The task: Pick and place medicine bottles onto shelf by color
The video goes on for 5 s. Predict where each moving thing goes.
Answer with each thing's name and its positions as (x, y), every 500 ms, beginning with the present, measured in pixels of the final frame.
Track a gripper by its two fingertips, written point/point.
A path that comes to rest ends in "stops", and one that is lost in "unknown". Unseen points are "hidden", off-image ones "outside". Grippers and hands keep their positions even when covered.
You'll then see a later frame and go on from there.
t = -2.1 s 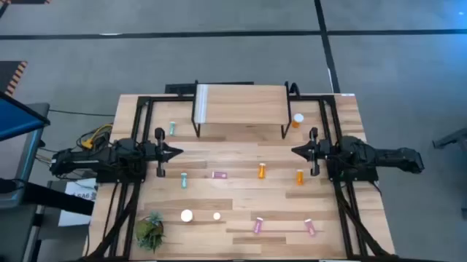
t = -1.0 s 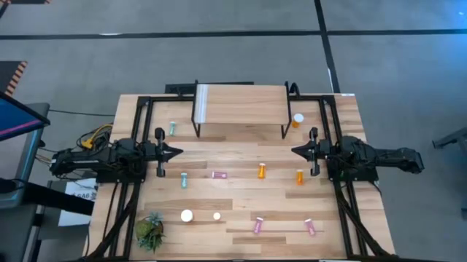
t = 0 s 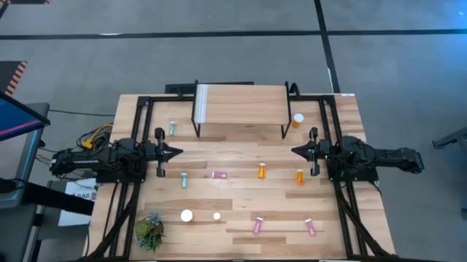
robot's right gripper: (291, 150)/(291, 149) (291, 150)/(291, 149) (291, 150)/(291, 149) (291, 150)/(291, 149) (291, 150)/(291, 149) (291, 150)/(291, 149) (291, 150)/(291, 149) (291, 150)/(291, 149) (294, 147)/(294, 145) (311, 132)/(311, 131) (314, 124)/(314, 122)

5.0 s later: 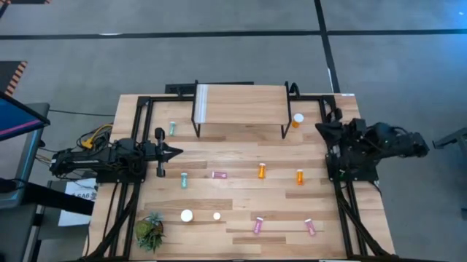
robot's right gripper: (314, 124)/(314, 122) (311, 119)/(312, 118) (306, 128)/(307, 128) (304, 125)/(308, 121) (303, 114)/(313, 111) (299, 112)/(308, 110) (297, 117)/(306, 116) (291, 118)/(300, 114) stops

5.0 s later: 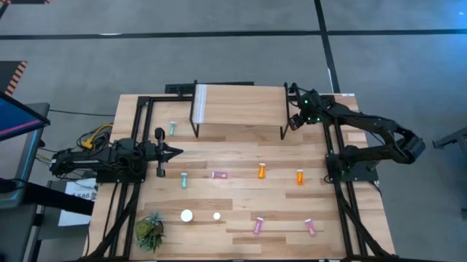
large orange medicine bottle: (297, 121) (297, 121) (297, 121) (297, 120) (297, 120) (298, 120) (301, 117) (304, 114) (301, 102) (294, 89) (281, 88)
robot's right gripper: (292, 119)/(300, 115) (291, 121)/(302, 116) (290, 118)/(302, 112) (295, 117)/(307, 111) (294, 117)/(305, 113) (296, 118)/(305, 115) (298, 118)/(306, 115) (301, 112)/(309, 109) (299, 96)/(308, 93) (286, 88)/(295, 84) (275, 86)/(283, 81)

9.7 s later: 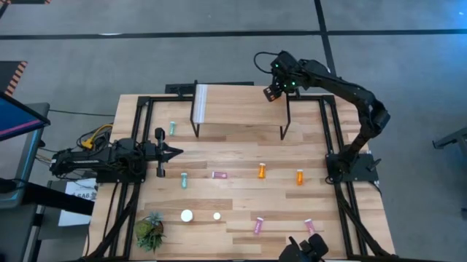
robot's left gripper: (183, 151)/(183, 151) (183, 151)/(183, 151) (183, 151)/(183, 151) (183, 151)/(183, 151) (183, 151)/(183, 151) (183, 151)/(183, 151) (183, 151)/(183, 151) (177, 141)/(177, 141) (183, 159)/(183, 159) (173, 187)/(173, 187) (175, 212)/(175, 213)
robot's right gripper: (271, 93)/(280, 88) (271, 94)/(281, 88) (270, 95)/(282, 88) (275, 88)/(288, 81) (283, 107)/(294, 97) (276, 163)/(282, 147) (258, 190)/(262, 171) (263, 196)/(265, 175) (264, 198)/(266, 177) (267, 205)/(269, 183) (266, 203)/(268, 182)

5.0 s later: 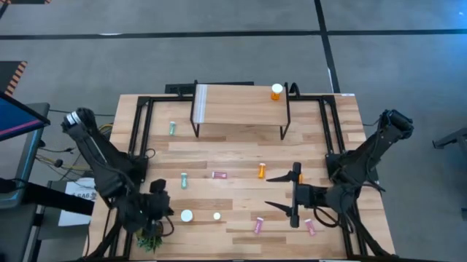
large orange medicine bottle: (187, 216) (187, 216) (192, 222) (198, 229) (204, 237) stops
robot's left gripper: (175, 212)/(175, 213) (179, 206)/(179, 212) (182, 207)/(182, 220) (188, 209)/(187, 221) (191, 210)/(190, 222) (202, 231)/(197, 245) (208, 234)/(203, 247) (207, 232)/(201, 245) (204, 226)/(199, 238) stops
robot's right gripper: (266, 203)/(268, 182) (266, 203)/(268, 181) (265, 201)/(267, 179) (265, 201)/(267, 180) (260, 199)/(263, 178) (256, 196)/(259, 176) stops

